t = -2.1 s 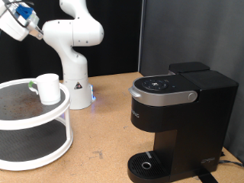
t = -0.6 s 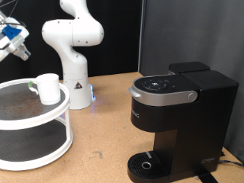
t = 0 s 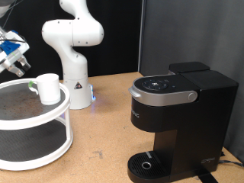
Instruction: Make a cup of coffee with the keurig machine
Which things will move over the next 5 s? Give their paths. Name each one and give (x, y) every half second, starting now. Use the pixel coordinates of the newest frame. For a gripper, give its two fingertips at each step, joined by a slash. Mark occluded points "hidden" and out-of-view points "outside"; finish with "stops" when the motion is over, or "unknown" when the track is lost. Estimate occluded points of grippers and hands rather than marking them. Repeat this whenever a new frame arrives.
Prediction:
white mug: (48, 89) (48, 89) (48, 89) (48, 89) (47, 89) (48, 84) (50, 75) (60, 78) (79, 86) (90, 98) (95, 111)
robot gripper: (22, 74)/(28, 68) (22, 84)/(34, 73) (26, 88)/(36, 76) (29, 89)/(37, 79) (33, 85)/(35, 82) (33, 80)/(35, 77) (34, 72)/(36, 69) (44, 74)/(46, 71) (63, 83)/(65, 79) (74, 93)/(77, 90) (79, 107)/(82, 103)

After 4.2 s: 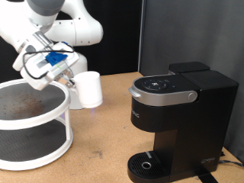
white mug: (87, 89) (92, 103) (96, 117) (101, 131) (114, 140) (129, 147) (143, 149) (149, 151) stops
robot gripper: (71, 85)/(74, 82) (76, 99)/(79, 95) (81, 112)/(84, 108) (86, 125)/(89, 121) (99, 134)/(102, 130) (115, 142)/(117, 138) (128, 144)/(131, 140) (134, 147)/(137, 142) (130, 151)/(137, 138) (117, 149)/(125, 131) (109, 137)/(116, 118)

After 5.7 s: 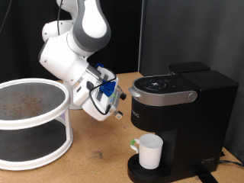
robot gripper: (120, 116)/(124, 97) (125, 98)/(128, 80) (129, 79)/(131, 64) (133, 54)/(133, 42) (136, 37)/(137, 28) (147, 29)/(145, 23) (155, 33)/(148, 27) (158, 38)/(146, 33) (162, 41)/(147, 38) (166, 44)/(147, 40) (170, 45)/(150, 42)

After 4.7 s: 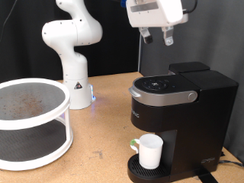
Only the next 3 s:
robot gripper: (169, 44)/(149, 41) (171, 45)/(150, 43) (173, 50)/(152, 48) (167, 66)/(152, 63) (157, 75)/(153, 74) (156, 83)/(152, 81) (156, 86)/(152, 84)

